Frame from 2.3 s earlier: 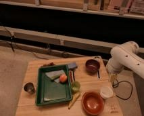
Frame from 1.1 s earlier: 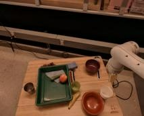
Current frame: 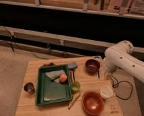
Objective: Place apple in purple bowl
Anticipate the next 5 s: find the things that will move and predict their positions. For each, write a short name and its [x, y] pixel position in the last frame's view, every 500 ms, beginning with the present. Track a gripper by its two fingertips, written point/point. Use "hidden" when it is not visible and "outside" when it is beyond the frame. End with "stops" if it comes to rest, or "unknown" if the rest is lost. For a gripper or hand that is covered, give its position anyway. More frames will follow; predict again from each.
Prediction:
robot's right gripper: [106, 80]/[102, 66] [101, 80]/[95, 66] [97, 78]/[90, 65] [95, 79]/[87, 67] [91, 79]/[83, 67] [86, 75]/[78, 65] [79, 73]/[69, 64] [75, 73]/[65, 65] [77, 75]/[63, 63] [76, 74]/[63, 64] [76, 75]/[61, 64]

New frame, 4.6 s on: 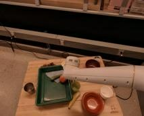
robot's right gripper: [76, 74]/[63, 64] [76, 75]/[61, 64] [75, 73]/[63, 64] [68, 74]/[57, 65] [64, 77]/[54, 66] [69, 80]/[62, 66] [68, 81]/[62, 67] [68, 81]/[62, 67] [68, 81]/[62, 67] [65, 80]/[57, 67] [53, 75]/[48, 69]

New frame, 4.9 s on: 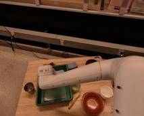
robot's right gripper: [54, 76]/[48, 68] [54, 72]/[52, 70] [60, 79]/[55, 68] [63, 82]/[59, 67] [63, 82]/[60, 68] [64, 83]/[62, 70] [64, 79]/[63, 74] [63, 76]/[63, 75] [65, 72]/[65, 71] [65, 72]/[65, 69] [65, 73]/[64, 67]

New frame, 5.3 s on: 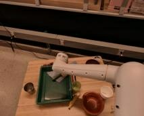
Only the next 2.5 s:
robot's right gripper: [65, 75]/[64, 66] [64, 70]/[63, 68] [66, 67]/[66, 66] [74, 67]/[74, 66] [79, 65]/[79, 64] [84, 64]/[85, 63]

